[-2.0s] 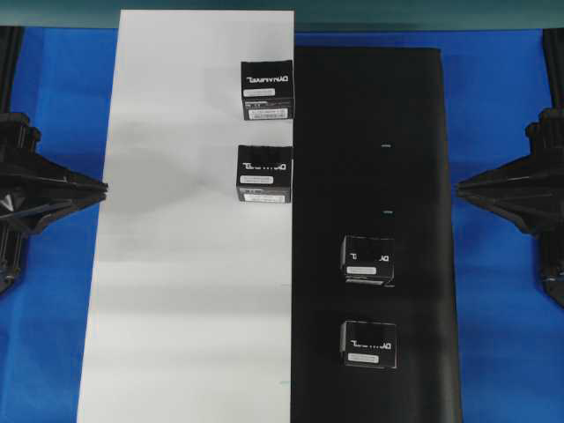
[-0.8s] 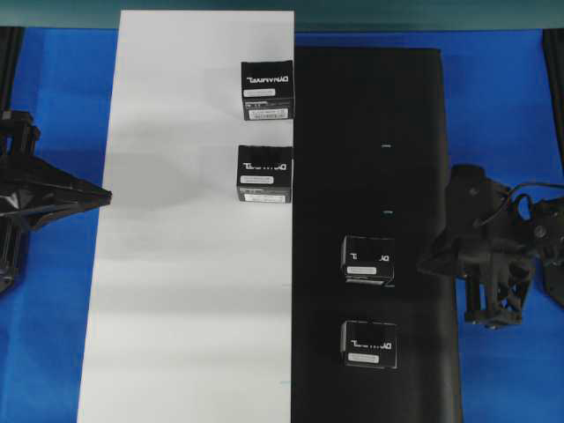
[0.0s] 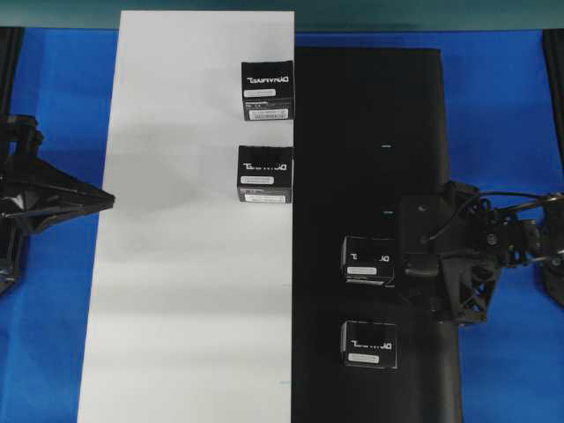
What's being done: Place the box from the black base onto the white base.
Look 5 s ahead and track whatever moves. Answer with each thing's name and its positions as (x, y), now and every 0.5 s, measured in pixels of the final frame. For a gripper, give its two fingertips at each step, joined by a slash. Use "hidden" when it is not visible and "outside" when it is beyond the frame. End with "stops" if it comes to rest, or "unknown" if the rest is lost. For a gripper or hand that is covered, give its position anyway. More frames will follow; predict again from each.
black Dynamixel box: (368, 260) (368, 260) (368, 260) (368, 261) (368, 257) (349, 260) (297, 257) (264, 254) stops
robot's right gripper: (404, 301)/(400, 237) (387, 296)/(386, 234) (364, 299)/(363, 238) (369, 295)/(369, 238) (368, 284)/(369, 248) (354, 289)/(353, 247) (292, 289)/(294, 248) (262, 282)/(266, 243) (263, 282)/(267, 242) (261, 298)/(267, 228) (274, 288)/(279, 211)

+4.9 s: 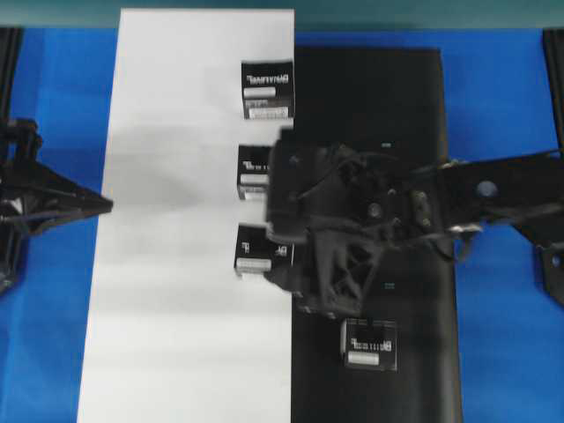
robot's left gripper: (107, 212)/(107, 212) (104, 215)/(104, 215) (103, 219)/(103, 219) (103, 219)/(103, 220) (103, 220)/(103, 220) (104, 222)/(104, 222) (98, 220)/(98, 220) (95, 219)/(95, 219) (94, 219)/(94, 219) (90, 223)/(90, 223) (86, 222)/(86, 222)
robot's right gripper: (267, 285)/(273, 211) (333, 295)/(330, 211) (409, 288)/(400, 205) (432, 287)/(421, 207) (432, 288)/(421, 207) (433, 289)/(421, 209) (440, 288)/(429, 209) (440, 291)/(428, 214) (434, 288)/(423, 211) stops

